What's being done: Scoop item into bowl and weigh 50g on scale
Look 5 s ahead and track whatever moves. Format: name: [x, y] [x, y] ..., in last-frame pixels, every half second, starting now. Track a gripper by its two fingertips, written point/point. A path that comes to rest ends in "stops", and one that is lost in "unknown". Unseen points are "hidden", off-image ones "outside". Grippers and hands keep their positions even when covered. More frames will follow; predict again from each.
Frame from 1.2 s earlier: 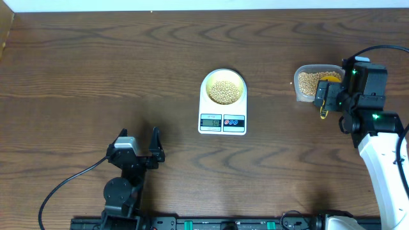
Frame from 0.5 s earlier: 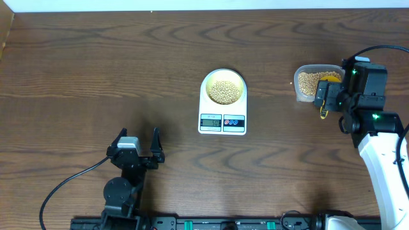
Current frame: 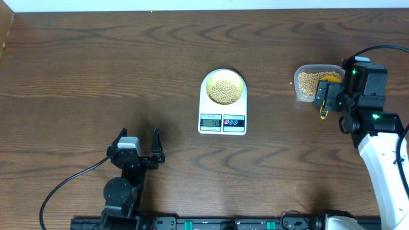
robot's right gripper: [321, 87]/[358, 90] [321, 87]/[358, 90] [321, 87]/[358, 90] [321, 87]/[358, 90] [321, 87]/[358, 90] [321, 87]/[358, 90] [321, 87]/[358, 90] [323, 87]/[359, 91] [319, 112]/[354, 117] [314, 127]/[348, 132] [314, 129]/[349, 134]

